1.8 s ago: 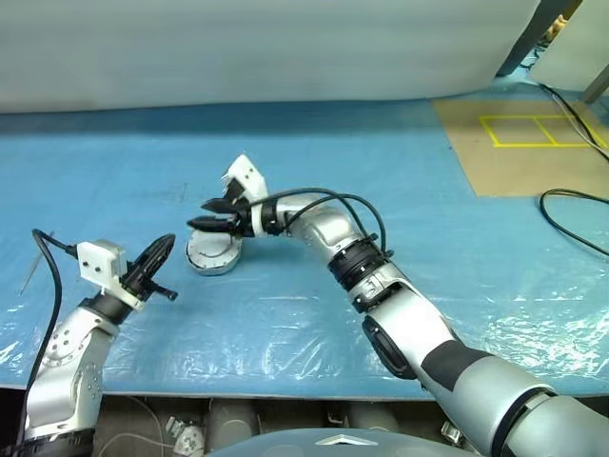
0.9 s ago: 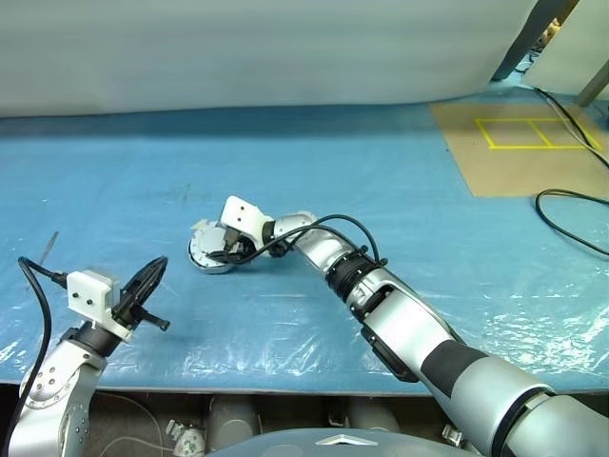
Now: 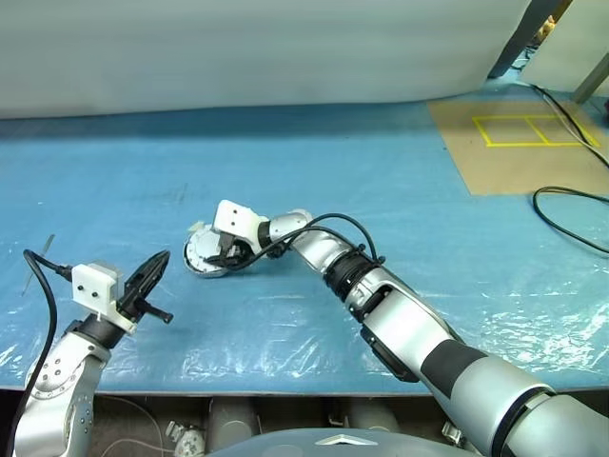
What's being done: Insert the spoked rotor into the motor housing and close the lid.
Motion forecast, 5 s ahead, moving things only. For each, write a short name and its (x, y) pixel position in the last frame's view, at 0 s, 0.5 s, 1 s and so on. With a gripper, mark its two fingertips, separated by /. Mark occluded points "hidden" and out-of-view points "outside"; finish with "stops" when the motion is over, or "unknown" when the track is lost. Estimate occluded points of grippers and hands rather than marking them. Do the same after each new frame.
round silver lid: (207, 249) (206, 266) (208, 280) (210, 273) (206, 278) (201, 280) (206, 285) (218, 288) (225, 289) (219, 277) (216, 250)
round silver motor housing: (210, 254) (207, 272) (209, 287) (212, 283) (207, 287) (201, 287) (207, 291) (219, 295) (226, 298) (219, 288) (216, 260)
left gripper: (167, 250)/(169, 254) (169, 253)/(171, 257) (177, 251)/(179, 255) (192, 254)/(195, 257) (186, 264)/(188, 268) (162, 279)/(163, 282) (158, 277)/(160, 281) (164, 273)/(166, 277) (171, 273)/(173, 277) (177, 274)/(179, 278) (178, 272)/(180, 276)
right gripper: (203, 260)/(214, 231) (204, 280)/(207, 246) (209, 296)/(202, 260) (208, 288)/(208, 252) (201, 293)/(204, 257) (198, 296)/(198, 259) (207, 300)/(198, 264) (221, 303)/(206, 269) (227, 303)/(212, 271) (218, 291)/(211, 258) (212, 262)/(216, 230)

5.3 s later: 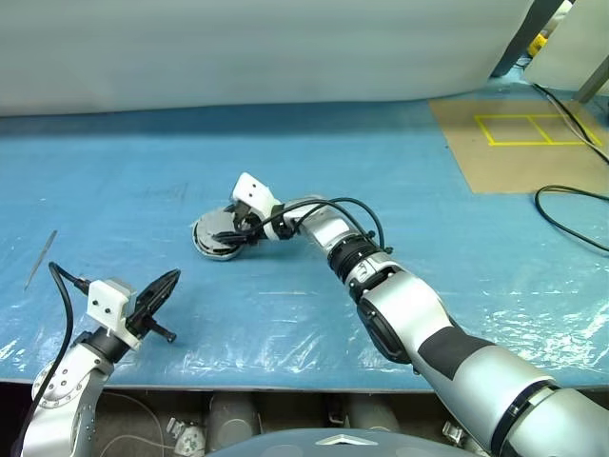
round silver lid: (220, 228) (229, 209) (216, 253) (219, 266) (217, 263) (218, 254) (221, 245) (222, 244) (221, 248) (221, 251) (221, 259)
round silver motor housing: (220, 237) (231, 218) (218, 254) (221, 265) (219, 264) (221, 258) (224, 251) (225, 251) (223, 254) (222, 258) (224, 265)
left gripper: (178, 269)/(180, 273) (177, 267)/(179, 270) (179, 266)/(180, 270) (179, 267)/(181, 271) (178, 271)/(180, 274) (183, 277)/(185, 281) (187, 279)/(189, 283) (189, 276)/(191, 280) stops
right gripper: (212, 237)/(226, 208) (221, 215)/(239, 196) (213, 268)/(212, 236) (220, 283)/(210, 248) (216, 279)/(208, 245) (214, 269)/(210, 236) (216, 258)/(217, 227) (216, 256)/(219, 225) (216, 260)/(218, 228) (216, 264)/(218, 231) (217, 272)/(216, 239)

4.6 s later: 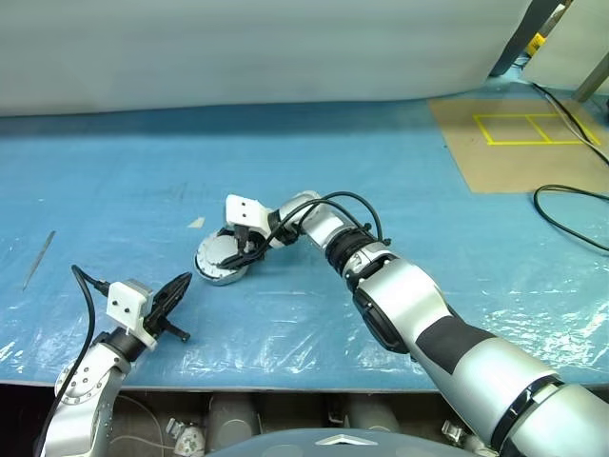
round silver lid: (221, 253) (221, 260) (222, 265) (222, 267) (224, 269) (225, 268) (225, 257) (226, 257) (228, 260) stops
round silver motor housing: (223, 261) (224, 266) (225, 271) (225, 272) (226, 274) (227, 272) (227, 262) (228, 263) (230, 266) stops
left gripper: (190, 272)/(192, 276) (191, 271)/(193, 275) (191, 271)/(193, 275) (191, 271)/(193, 275) (191, 270)/(193, 274) (191, 271)/(193, 275) (193, 270)/(195, 274) (211, 253)/(213, 257) (222, 254)/(224, 258) (233, 255)/(235, 259) (233, 254)/(235, 258)
right gripper: (216, 266)/(218, 233) (218, 273)/(216, 240) (219, 279)/(215, 246) (220, 282)/(214, 248) (222, 285)/(215, 250) (221, 281)/(217, 248) (218, 269)/(221, 238) (218, 270)/(221, 238) (218, 275)/(222, 239) (217, 280)/(223, 241) (229, 272)/(236, 241)

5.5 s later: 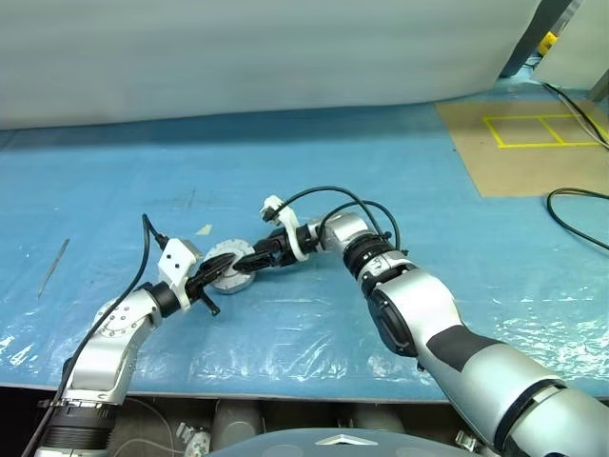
round silver lid: (229, 263) (224, 269) (213, 270) (213, 269) (212, 267) (217, 266) (216, 265) (212, 257) (223, 205) (221, 186) (214, 194)
round silver motor housing: (231, 268) (226, 275) (218, 277) (218, 275) (218, 273) (223, 272) (222, 271) (218, 264) (226, 213) (223, 193) (216, 202)
left gripper: (233, 253)/(235, 257) (229, 251)/(231, 255) (223, 247)/(225, 250) (221, 245)/(223, 249) (220, 243)/(222, 247) (221, 244)/(222, 248) (211, 239)/(213, 244) (162, 228)/(164, 235) (175, 228)/(175, 238) (197, 203)/(198, 219) (202, 193)/(202, 218)
right gripper: (232, 267)/(249, 251) (218, 265)/(243, 267) (225, 265)/(238, 274) (225, 258)/(237, 271) (226, 251)/(236, 268) (230, 247)/(239, 262) (228, 247)/(238, 261) (227, 237)/(236, 254) (242, 196)/(245, 214) (242, 177)/(243, 195) (234, 184)/(237, 202)

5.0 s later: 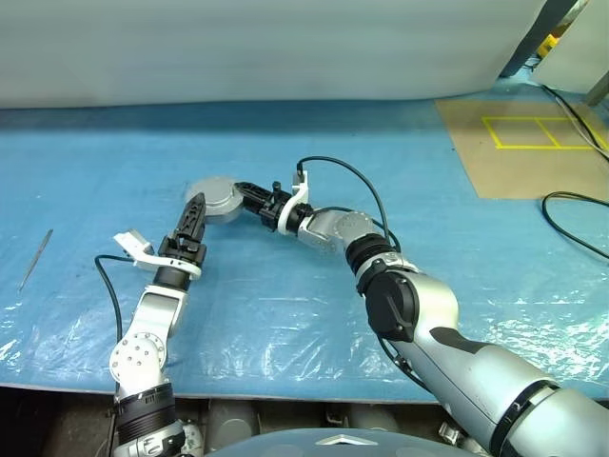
round silver lid: (214, 194) (201, 203) (200, 203) (203, 202) (194, 202) (167, 205) (145, 204) (140, 199) (98, 233) (91, 233) (77, 238)
round silver motor housing: (216, 202) (203, 207) (202, 207) (205, 205) (196, 206) (169, 209) (147, 210) (142, 206) (100, 239) (93, 240) (83, 243)
left gripper: (202, 193)/(202, 218) (212, 189)/(210, 219) (215, 187)/(213, 217) (216, 185)/(214, 215) (206, 185)/(206, 215) (179, 189)/(180, 215) (154, 189)/(157, 213) (142, 179)/(146, 207) (94, 210)/(102, 238) (81, 212)/(90, 242) (18, 217)/(31, 244)
right gripper: (234, 184)/(237, 202) (221, 195)/(227, 211) (220, 195)/(227, 210) (222, 193)/(229, 208) (224, 187)/(234, 206) (226, 182)/(240, 203) (224, 183)/(238, 204) (222, 184)/(237, 204) (222, 185)/(237, 204) stops

